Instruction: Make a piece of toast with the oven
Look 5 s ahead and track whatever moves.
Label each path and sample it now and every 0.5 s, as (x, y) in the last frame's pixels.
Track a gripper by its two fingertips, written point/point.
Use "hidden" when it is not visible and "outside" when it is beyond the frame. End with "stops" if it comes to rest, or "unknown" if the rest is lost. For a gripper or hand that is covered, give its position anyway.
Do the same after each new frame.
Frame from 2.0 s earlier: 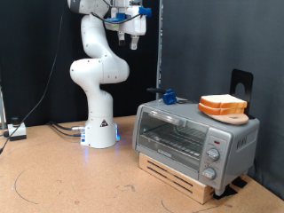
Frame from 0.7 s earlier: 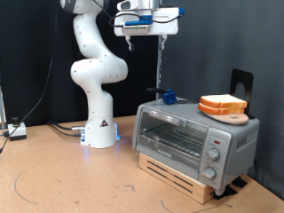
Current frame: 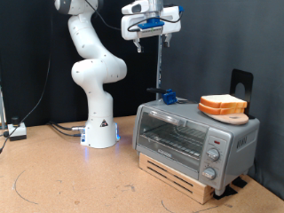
glass oven door with handle: (170, 139) (170, 139) (170, 139) (170, 139) (170, 139) (170, 139) (170, 139) (169, 140) (166, 144) (162, 149) (158, 154)
gripper: (143, 51)/(164, 47) (143, 61)/(161, 55) (148, 69)/(167, 63) (141, 80)/(160, 72) (140, 82)/(159, 74) (139, 100)/(158, 91) (140, 105)/(158, 96) (137, 117)/(155, 108) (129, 123)/(148, 116) (114, 131)/(136, 126) (103, 143)/(127, 138)

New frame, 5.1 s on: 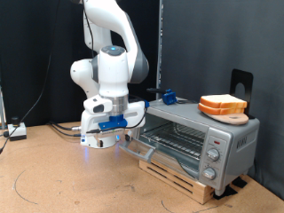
glass oven door with handle: (158, 155) (156, 157) (158, 154) (154, 160) (150, 171) (147, 178) stops
gripper: (102, 145)/(126, 141) (105, 153)/(129, 147) (112, 153)/(136, 146) (103, 160)/(128, 155) (94, 178)/(119, 174) (94, 193)/(119, 189) (86, 187)/(111, 181) (84, 176)/(110, 169) (106, 160)/(129, 146) (113, 138)/(134, 122) (124, 127)/(143, 110)

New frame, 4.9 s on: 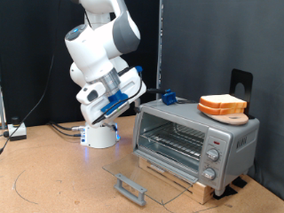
gripper: (116, 129)/(137, 113) (146, 107)/(155, 89) (156, 94)/(157, 79) (171, 65)/(162, 58) (172, 60)/(159, 57) (167, 50)/(155, 49) (165, 52)/(156, 53) (158, 56)/(152, 52) (157, 55)/(151, 51) (157, 55)/(149, 51) (161, 71)/(153, 66)

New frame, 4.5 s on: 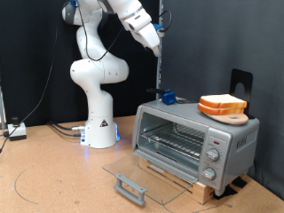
gripper: (157, 55)/(149, 51) (161, 71)/(153, 66) (168, 81)/(160, 76) (170, 88)/(162, 82) (171, 94)/(163, 87) (173, 96)/(165, 90) (172, 98)/(164, 92) (172, 100)/(164, 93) (173, 99)/(166, 94) stops

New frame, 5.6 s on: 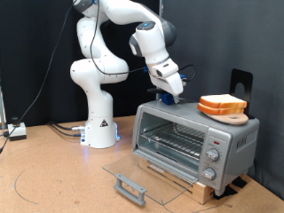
spatula with blue grip block: (170, 97) (170, 97) (171, 97) (171, 94) (170, 85) (165, 77) (146, 75) (126, 74) (129, 79) (131, 88) (135, 92)
gripper: (175, 101)/(166, 96) (176, 102)/(166, 96) (173, 100)/(168, 97) (173, 97)/(169, 95) (172, 83)/(168, 80) (167, 80)/(164, 78) (146, 78)/(145, 75) (125, 77)/(125, 75) (127, 81)/(127, 79) (131, 94)/(130, 91) (134, 95)/(133, 92)

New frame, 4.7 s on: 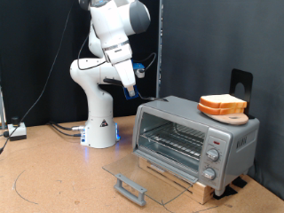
spatula with blue grip block: (133, 91) (137, 93) (144, 96) (153, 97) (160, 96) (166, 95) (167, 97) (168, 97) (172, 97) (175, 95) (178, 94)
gripper: (132, 95)/(130, 92) (136, 96)/(134, 93) (143, 99)/(141, 96) (152, 101)/(150, 97) (160, 99)/(158, 96) (165, 98)/(163, 95) (166, 100)/(163, 97) (166, 100)/(163, 97) (170, 100)/(167, 97) (174, 99)/(170, 96) (176, 97)/(173, 94)

